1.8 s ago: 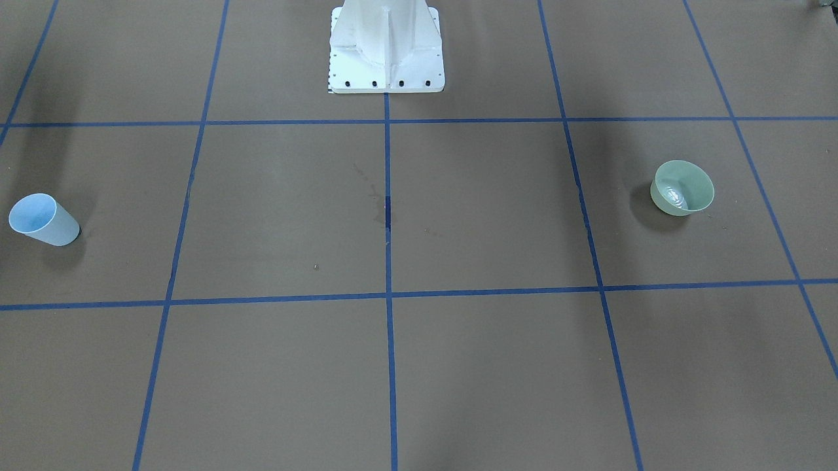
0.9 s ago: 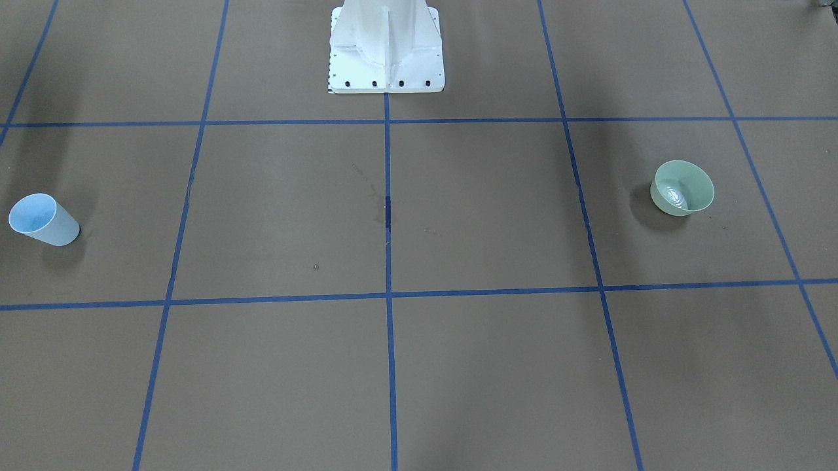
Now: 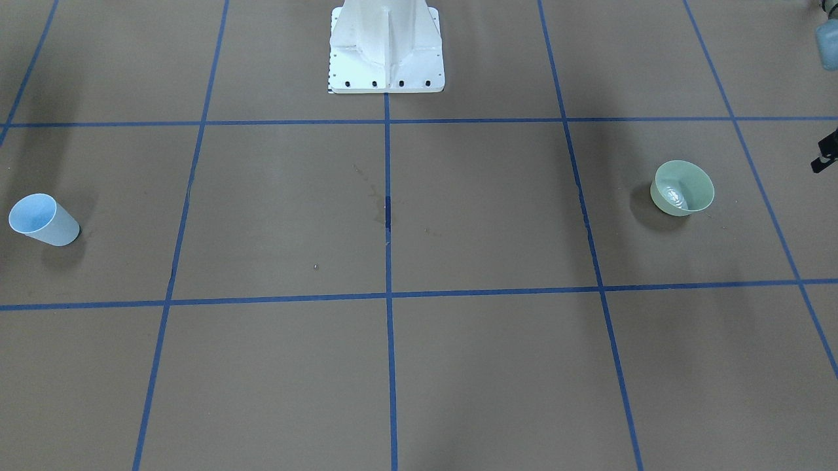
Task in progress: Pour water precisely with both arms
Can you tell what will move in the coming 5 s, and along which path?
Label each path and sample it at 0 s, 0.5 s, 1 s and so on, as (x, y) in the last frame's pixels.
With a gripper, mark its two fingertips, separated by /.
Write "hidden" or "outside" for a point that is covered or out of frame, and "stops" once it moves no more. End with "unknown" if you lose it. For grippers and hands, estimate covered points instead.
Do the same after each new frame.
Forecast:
pale green bowl: (682, 187) (682, 187) (682, 187) (682, 187) (671, 184) (657, 181) (611, 199) (490, 195) (433, 194) (405, 195) (376, 196)
robot's left gripper: outside/(811, 171) (777, 187)/(734, 179) (724, 183)/(684, 175) (720, 185)/(682, 178) (708, 186)/(682, 181) (680, 185)/(679, 185) (633, 203)/(632, 202) (516, 197)/(515, 197) (424, 191)/(423, 191) (408, 191)/(407, 191) (405, 194)/(404, 194)

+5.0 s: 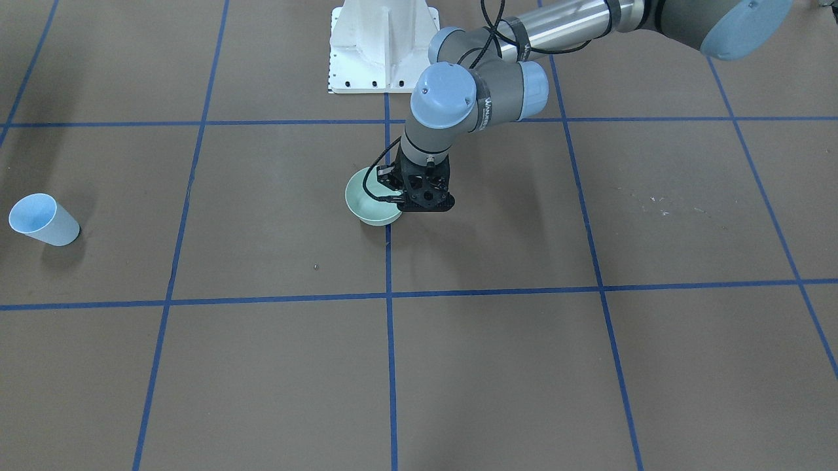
robot's left gripper: (405, 194)/(404, 194) (407, 195)/(406, 195) (422, 195)/(393, 195) (441, 188)/(395, 186) (462, 188)/(417, 187) (470, 193)/(424, 192) (476, 197)/(430, 197) (478, 198)/(431, 198) stops
robot's right gripper: outside outside outside outside outside outside outside outside (39, 175)/outside (50, 183)/(4, 211) (51, 192)/(5, 219)

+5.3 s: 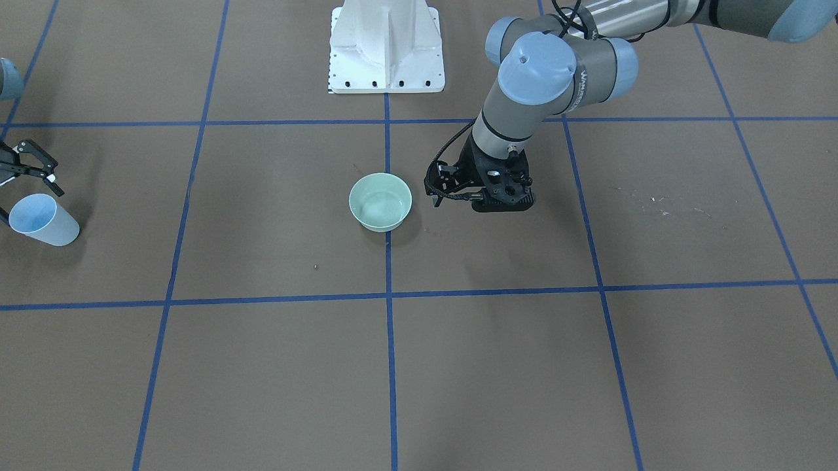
light blue cup: (44, 220) (44, 220) (46, 220) (46, 220) (46, 220) (46, 220) (47, 220) (57, 220) (102, 223) (147, 225) (199, 219)
robot's left gripper: (483, 201)/(437, 202) (487, 202)/(441, 203) (494, 200)/(448, 201) (500, 199)/(454, 201) (500, 199)/(454, 200) (500, 198)/(454, 199) (503, 193)/(456, 195) (504, 192)/(457, 194) (530, 198)/(482, 197) (590, 212)/(542, 208) (641, 227)/(592, 223)
robot's right gripper: (57, 196)/(11, 223) (65, 201)/(19, 226) (69, 206)/(24, 230) (64, 210)/(18, 233) (69, 214)/(24, 237) (71, 215)/(26, 238) (69, 217)/(32, 237) (71, 215)/(36, 235) (96, 220)/(62, 241) (144, 233)/(108, 254) (234, 209)/(202, 230)

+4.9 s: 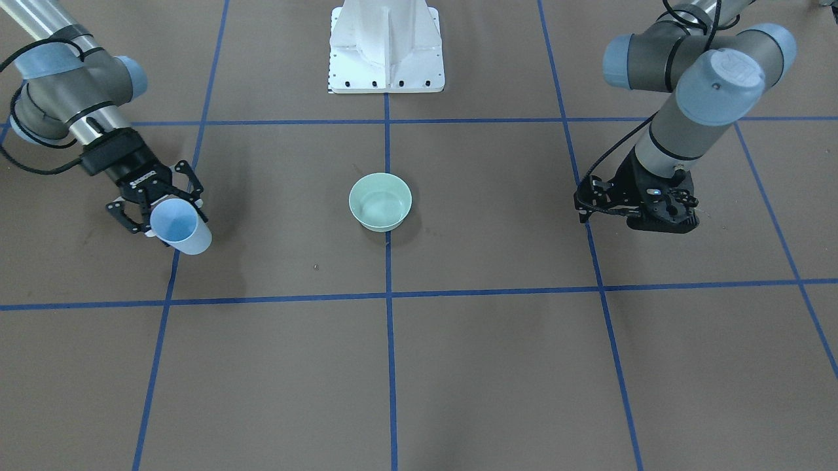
light blue cup: (181, 226) (253, 195) (319, 167) (331, 162) (340, 159) (340, 161) stops
robot's left gripper: (631, 223)/(582, 218) (663, 237)/(614, 233) (673, 244)/(624, 241) (678, 251)/(629, 247) (688, 255)/(640, 249) (698, 250)/(651, 243) (710, 247)/(664, 240) (717, 245)/(672, 238) stops
robot's right gripper: (206, 221)/(173, 242) (300, 177)/(273, 197) (339, 161)/(314, 179) (342, 158)/(318, 174) (345, 157)/(322, 172) (346, 159)/(324, 173) stops

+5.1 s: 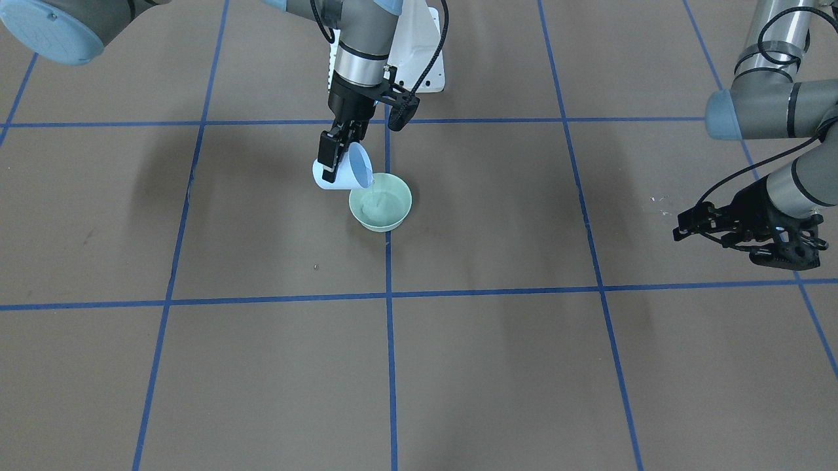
light blue cup: (343, 167) (344, 171) (345, 173) (346, 173) (347, 174) (312, 177) (274, 180) (233, 184) (151, 193) (68, 202) (27, 208)
robot's right gripper: (342, 163)/(329, 178) (342, 165)/(330, 180) (341, 166)/(330, 182) (344, 165)/(332, 180) (346, 170)/(331, 184) (346, 170)/(327, 185) (326, 166)/(301, 183) (239, 182)/(208, 202) (138, 200)/(102, 218) (67, 204)/(31, 222) (42, 203)/(7, 220)

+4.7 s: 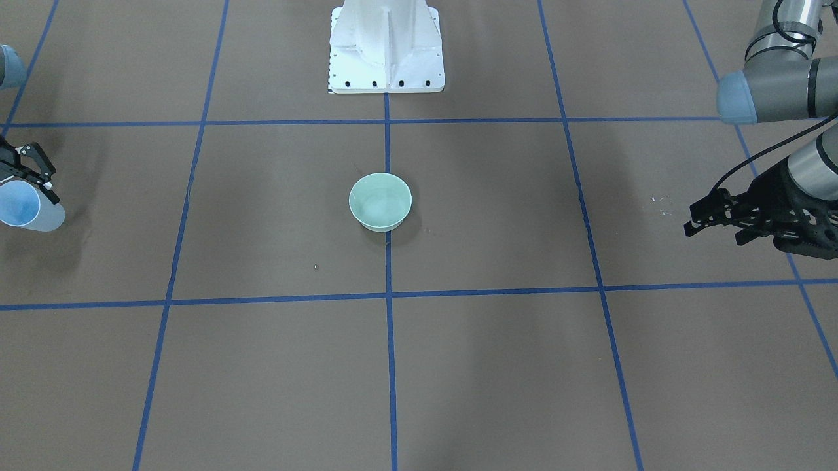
light blue cup: (29, 207) (25, 209) (21, 211) (23, 212) (38, 211) (54, 211) (61, 211) stops
robot's right gripper: (52, 203)/(16, 221) (36, 203)/outside (36, 208)/outside (62, 207)/(27, 226) (82, 206)/(50, 227) (83, 206)/(50, 227) (83, 199)/(39, 226) (70, 178)/(27, 206) (45, 160)/(0, 188) outside outside

